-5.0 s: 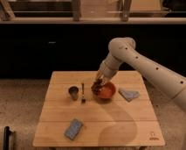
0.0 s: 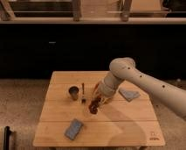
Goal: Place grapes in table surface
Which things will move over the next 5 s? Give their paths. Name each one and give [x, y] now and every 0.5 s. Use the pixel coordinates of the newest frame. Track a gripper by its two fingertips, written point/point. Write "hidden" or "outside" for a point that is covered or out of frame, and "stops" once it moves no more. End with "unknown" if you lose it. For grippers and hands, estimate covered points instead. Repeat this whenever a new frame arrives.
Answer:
bunch of dark red grapes: [95, 105] [96, 106] [96, 106] [97, 107] [98, 107] [99, 108] [100, 108] [100, 108] [100, 111] [100, 114] [101, 116]
robot's right gripper: [97, 101]/[96, 100] [98, 102]/[97, 101] [100, 103]/[99, 102] [101, 104]/[100, 103] [102, 105]/[101, 104] [103, 105]/[102, 104] [104, 106]/[103, 105] [103, 105]/[102, 104] [102, 108]/[101, 107] [102, 110]/[101, 109] [105, 114]/[101, 109]

